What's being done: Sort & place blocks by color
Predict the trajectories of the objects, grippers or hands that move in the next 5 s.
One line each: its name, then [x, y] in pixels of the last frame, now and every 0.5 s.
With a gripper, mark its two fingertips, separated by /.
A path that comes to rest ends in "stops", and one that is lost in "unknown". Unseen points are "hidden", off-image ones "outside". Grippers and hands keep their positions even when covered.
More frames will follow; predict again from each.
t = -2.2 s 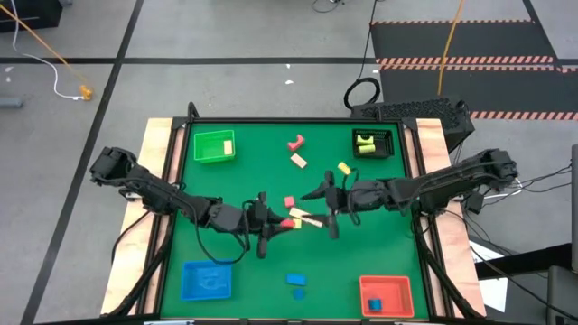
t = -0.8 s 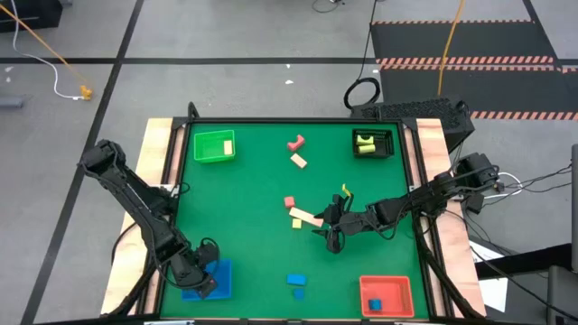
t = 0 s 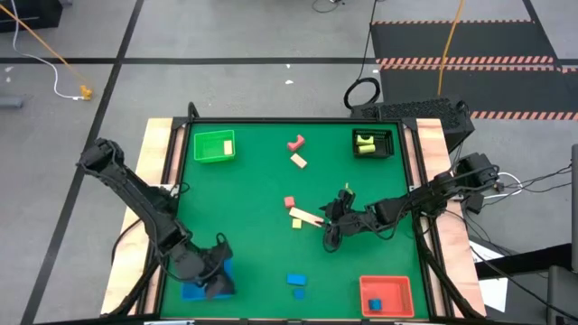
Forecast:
long wooden plank: [306, 217] [306, 217] [306, 217] [305, 208] [303, 199] [301, 193] [299, 194] [298, 194] [273, 175] [231, 144] hidden
robot's left gripper: [235, 285]/[237, 292] [261, 256]/[261, 265] [270, 242]/[270, 252] [274, 230]/[275, 238] [278, 203]/[282, 209] [282, 190]/[286, 196] [283, 189]/[287, 193] [285, 192]/[286, 193] [277, 173]/[278, 175] [225, 144]/[228, 145] [208, 142]/[211, 143]
robot's right gripper: [315, 220]/[319, 209] [310, 228]/[315, 212] [311, 223]/[314, 213] [311, 218]/[313, 212] [311, 196]/[314, 189] [306, 195]/[308, 188] [303, 199]/[304, 191] [301, 203]/[303, 191] [314, 203]/[317, 185] [319, 171]/[327, 156] [308, 157]/[317, 146]

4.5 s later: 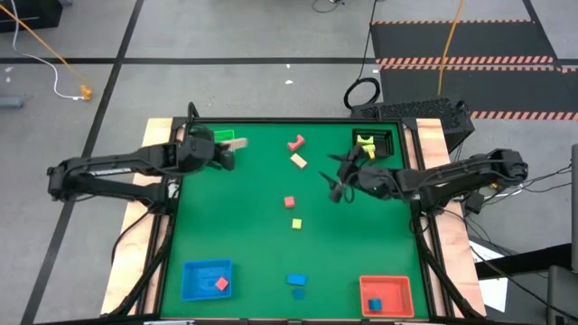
long wooden plank: [231, 144] hidden hidden hidden hidden hidden hidden hidden [210, 147] stops
short wooden block: [298, 161] [298, 161] [298, 161] [298, 161] [298, 161] [298, 161] [297, 162] [296, 164] [293, 168] [287, 177] [285, 183]
robot's left gripper: [225, 144]/[228, 145] [208, 142]/[211, 143] [210, 141]/[214, 142] [211, 141]/[218, 143] [209, 135]/[218, 138] [234, 134]/[243, 137] [237, 136]/[246, 139] [241, 141]/[249, 145] [250, 161]/[257, 165] [265, 175]/[270, 180] [278, 182]/[283, 187]
robot's right gripper: [319, 171]/[327, 156] [308, 157]/[317, 146] [300, 163]/[307, 151] [299, 165]/[306, 153] [300, 167]/[307, 155] [299, 168]/[306, 157] [293, 167]/[300, 156] [298, 166]/[301, 162] [289, 170]/[291, 164] [284, 180]/[285, 173] [282, 188]/[282, 181]

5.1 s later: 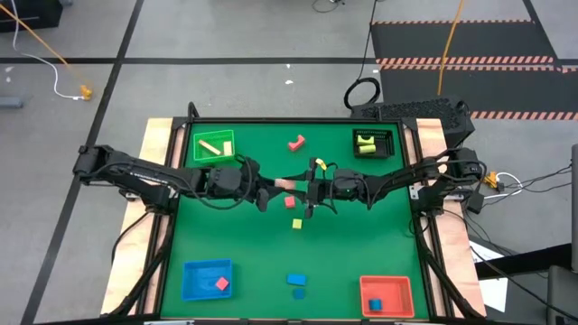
short wooden block: [284, 184] [284, 188] [276, 176] [271, 169] hidden hidden hidden [213, 144] stops
robot's left gripper: [280, 183]/[284, 189] [283, 184]/[285, 187] [282, 181]/[283, 183] [246, 155]/[249, 156] [218, 143]/[221, 144] [213, 144]/[219, 145] [220, 142]/[229, 146] [253, 162]/[259, 168] [260, 181]/[264, 189] [259, 187]/[264, 196] [259, 190]/[264, 199]
robot's right gripper: [281, 188]/[282, 181] [281, 193]/[282, 183] [292, 187]/[293, 176] [309, 173]/[312, 163] [312, 161]/[315, 154] [311, 160]/[317, 147] [308, 147]/[316, 137] [301, 170]/[305, 158] [290, 201]/[291, 186] [284, 203]/[285, 189] [288, 208]/[288, 194]

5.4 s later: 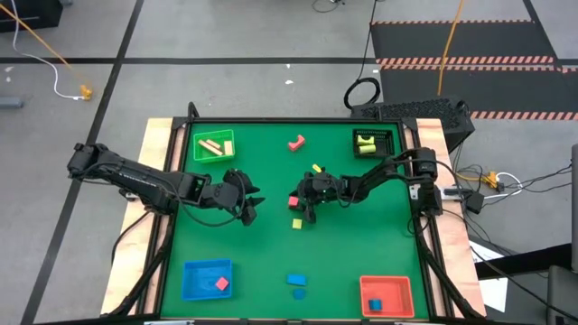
red cube: [293, 201] [292, 198] [296, 198] [298, 201] [297, 200] [297, 199] [297, 198] [296, 196] [269, 221] [241, 247] [204, 268]
robot's left gripper: [259, 190]/[264, 199] [261, 189]/[267, 196] [277, 190]/[283, 195] [290, 201]/[294, 207] [290, 198]/[296, 205] [291, 193]/[296, 197] [292, 194]/[295, 197] [292, 193]/[295, 196] [284, 181]/[287, 184] [246, 236]/[249, 238] [202, 262]/[209, 264]
robot's right gripper: [289, 207]/[289, 195] [287, 203]/[287, 197] [292, 201]/[292, 193] [292, 208]/[291, 199] [292, 206]/[291, 198] [291, 204]/[290, 196] [291, 203]/[291, 194] [292, 197]/[293, 184] [309, 197]/[312, 180] [320, 183]/[326, 168] [315, 175]/[322, 160]

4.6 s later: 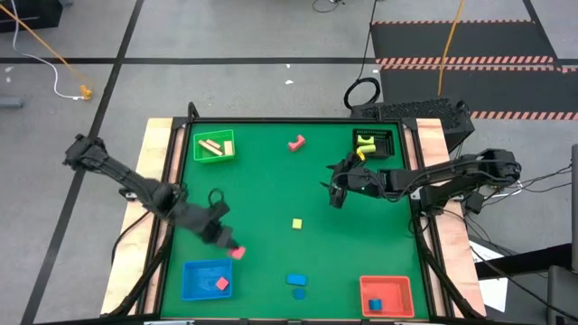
red cube: [236, 252] [204, 269] [205, 274] stops
yellow cube: [296, 223] [296, 223] [296, 223] [296, 223] [296, 223] [296, 223] [296, 223] [299, 210] [318, 173] hidden hidden
robot's left gripper: [234, 246]/[238, 248] [200, 266]/[207, 267] [200, 269]/[209, 272] [234, 267]/[238, 273] [270, 223]/[270, 234] [273, 212]/[273, 223] [273, 212]/[273, 223] [272, 209]/[274, 219] [270, 189]/[274, 198] [272, 174]/[278, 182] [272, 163]/[279, 170]
robot's right gripper: [320, 181]/[326, 167] [315, 176]/[321, 162] [310, 187]/[315, 173] [302, 216]/[305, 201] [300, 219]/[303, 204] [294, 229]/[297, 214] [296, 229]/[297, 219] [295, 216]/[296, 210] [315, 174]/[318, 167] [335, 147]/[339, 142] [360, 135]/[368, 132]

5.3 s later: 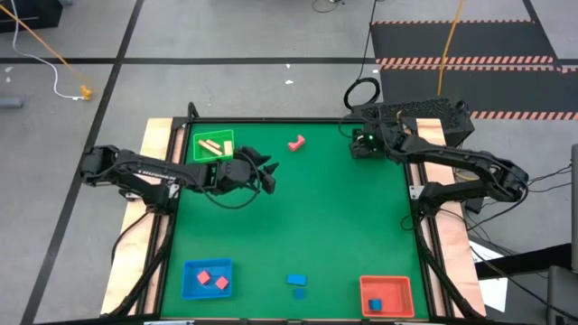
red arch block: [296, 143] [296, 143] [296, 143] [296, 143] [296, 142] [295, 142] [294, 142] [297, 141] [298, 141] [310, 154] [310, 166]
robot's left gripper: [271, 157]/[278, 163] [274, 149]/[281, 157] [283, 154]/[288, 162] [283, 158]/[288, 166] [268, 157]/[274, 166] [259, 156]/[265, 164] [257, 155]/[263, 164] [257, 155]/[263, 164] [269, 161]/[273, 171] [291, 162]/[294, 174] [296, 161]/[300, 178]
robot's right gripper: [360, 138]/[368, 135] [345, 141]/[356, 134] [320, 145]/[327, 134] [303, 151]/[308, 139] [296, 149]/[297, 136] [294, 150]/[294, 138] [294, 147]/[294, 140] [298, 149]/[299, 147] [294, 143]/[294, 141] [312, 162]/[313, 159] [308, 171]/[308, 169]

